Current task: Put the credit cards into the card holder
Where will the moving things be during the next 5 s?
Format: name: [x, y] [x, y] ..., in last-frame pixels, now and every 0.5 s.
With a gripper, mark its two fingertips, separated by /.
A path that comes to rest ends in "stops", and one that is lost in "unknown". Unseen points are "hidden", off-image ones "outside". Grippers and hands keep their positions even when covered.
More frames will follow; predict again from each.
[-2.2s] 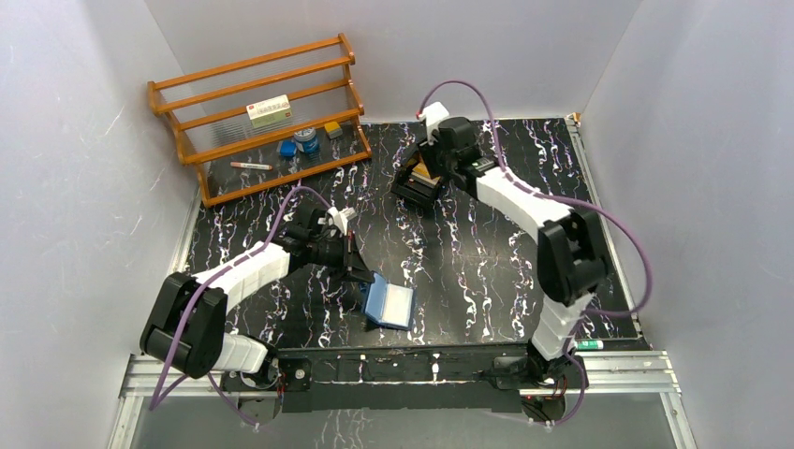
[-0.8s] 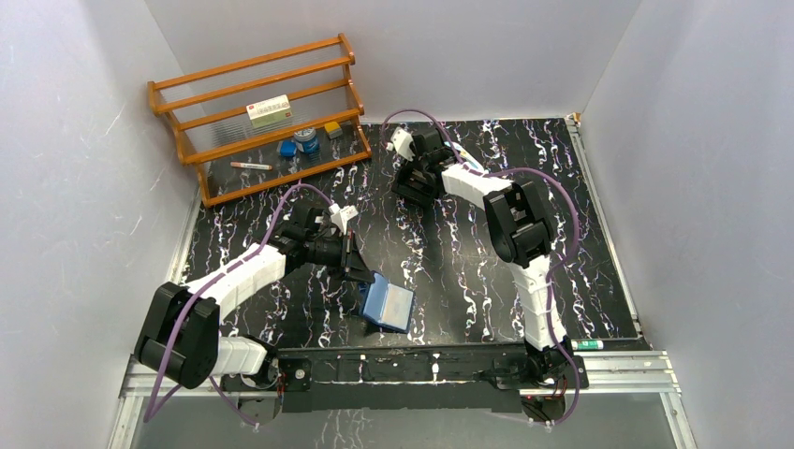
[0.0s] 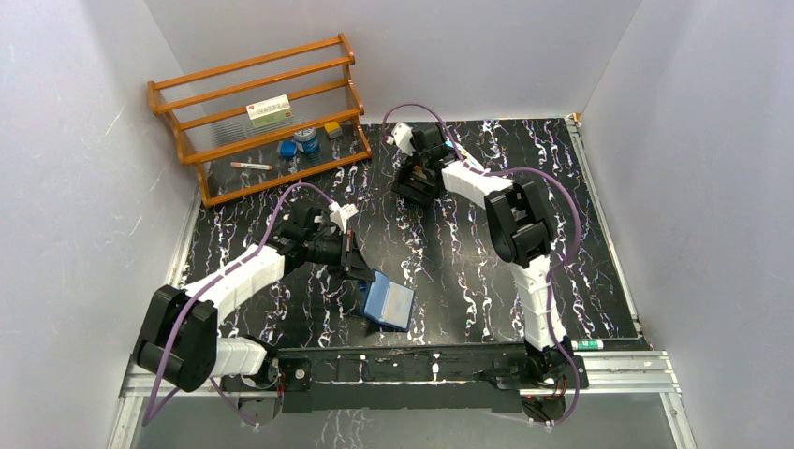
orange credit card: [422, 172] [423, 171] [427, 170] [427, 166] [426, 170] [421, 199] [408, 261] [401, 275] [402, 283] [402, 289] [400, 294]
robot's left gripper: [375, 278]/[375, 278] [375, 277]/[376, 277] [375, 277]/[376, 277] [374, 277]/[375, 277] [378, 268]/[379, 268] [380, 275]/[381, 274] [367, 284]/[373, 280] [364, 291]/[365, 290] [363, 294]/[365, 293] [364, 291]/[371, 286] [365, 296]/[366, 295]
robot's right gripper: [437, 156]/[437, 154] [439, 155]/[440, 153] [438, 149]/[439, 147] [435, 151]/[435, 151] [435, 139]/[435, 139] [428, 198]/[428, 198] [416, 263]/[416, 263] [410, 273]/[410, 273] [413, 280]/[413, 280] [411, 285]/[411, 285] [410, 295]/[410, 295]

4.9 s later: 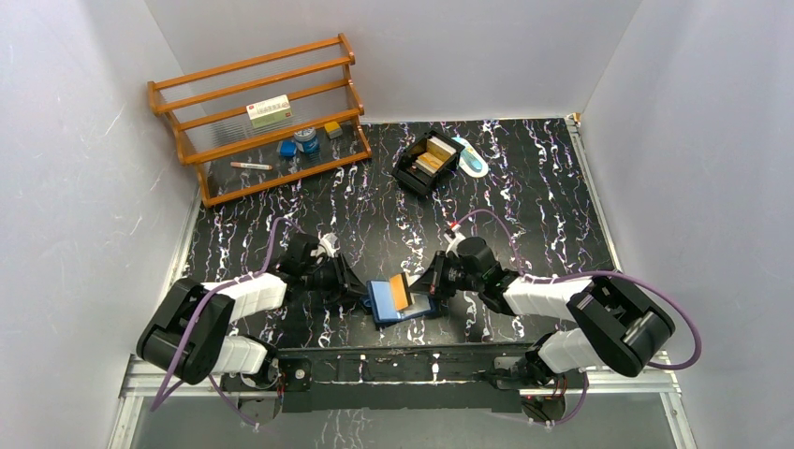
orange credit card: [401, 291] [400, 301] [397, 301] [394, 298] [394, 299] [394, 299] [393, 300] [392, 301] [394, 304] [388, 304] [384, 305]
robot's left gripper: [365, 296]/[370, 292] [364, 298]/[365, 297] [366, 297]/[367, 297] [354, 290]/[364, 284] [348, 287]/[359, 279] [352, 304]/[358, 299] [357, 302]/[358, 301] stops
robot's right gripper: [410, 288]/[410, 288] [410, 298]/[410, 298] [408, 299]/[408, 299] [404, 294]/[404, 294] [404, 295]/[404, 295] [404, 296]/[404, 296] [402, 296]/[402, 296] [401, 299]/[401, 299] [405, 302]/[405, 302] [397, 300]/[397, 300] [388, 303]/[391, 304]

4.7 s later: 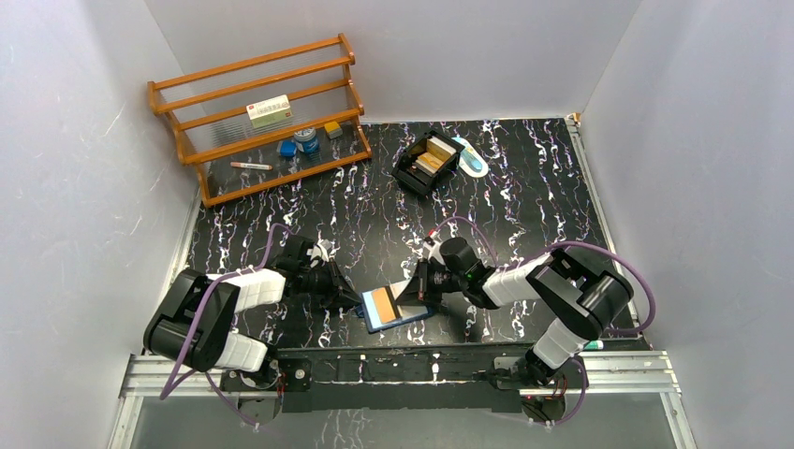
robot's left gripper: [360, 301]/[361, 300] [360, 301]/[362, 300] [361, 298]/[367, 292] [362, 297]/[368, 292] [364, 297]/[366, 295] [368, 297]/[370, 296] [375, 299]/[377, 297] [371, 289]/[377, 285] [365, 299]/[370, 297] [363, 305]/[372, 303] [374, 309]/[375, 309]
robot's right gripper: [396, 301]/[396, 301] [388, 303]/[392, 304] [399, 290]/[415, 291] [409, 288]/[429, 291] [407, 289]/[426, 293] [398, 283]/[412, 289] [386, 289]/[398, 295] [391, 296]/[400, 298] [391, 299]/[398, 299] [395, 300]/[404, 299] [395, 303]/[404, 303]

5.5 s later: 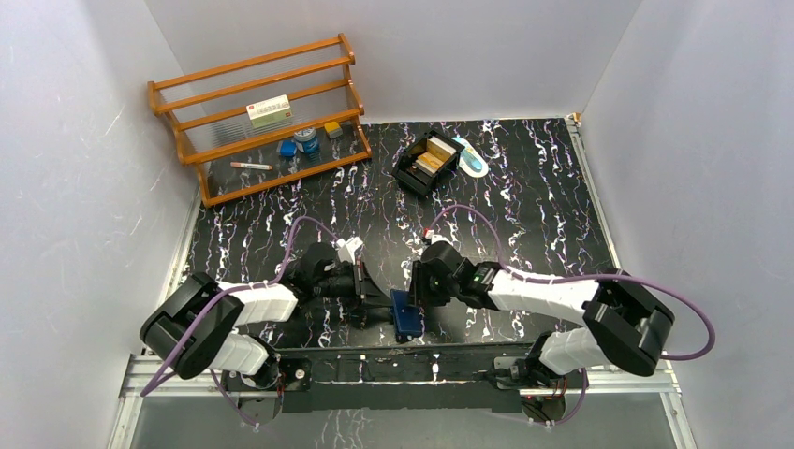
robot's left gripper: [392, 303]/[393, 302] [398, 297]/[399, 296] [398, 296]/[398, 296] [389, 301]/[391, 300] [378, 292]/[384, 291] [383, 302]/[389, 301] [393, 303]/[394, 303] [392, 308]/[393, 308] stops

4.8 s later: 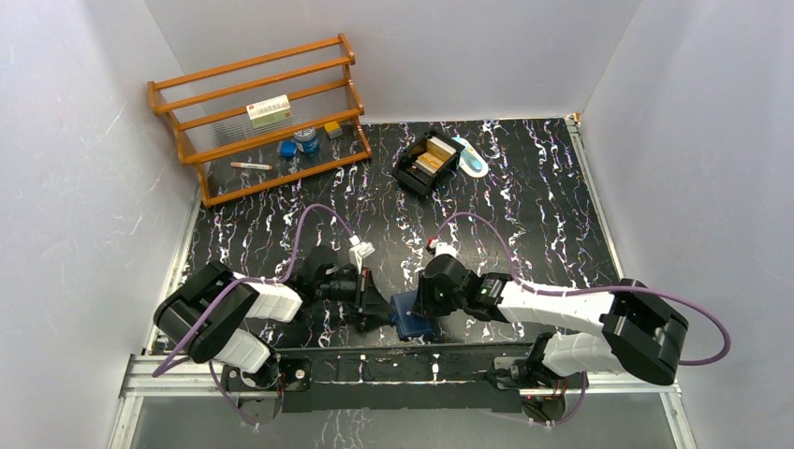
robot's left gripper: [393, 309]/[394, 310] [395, 310]/[395, 310] [395, 311]/[396, 312] [394, 310]/[396, 311] [391, 300]/[393, 300] [391, 290]/[394, 290] [387, 295]/[389, 295] [386, 296]/[389, 296] [383, 298]/[386, 298] [384, 285]/[388, 285] [395, 298]/[398, 298]
robot's right gripper: [413, 309]/[420, 308] [406, 307]/[413, 306] [404, 307]/[411, 306] [409, 310]/[416, 309] [399, 313]/[407, 311] [384, 312]/[394, 309] [386, 314]/[392, 311] [389, 314]/[389, 314] [396, 310]/[396, 310] [405, 311]/[405, 311] [407, 310]/[407, 310]

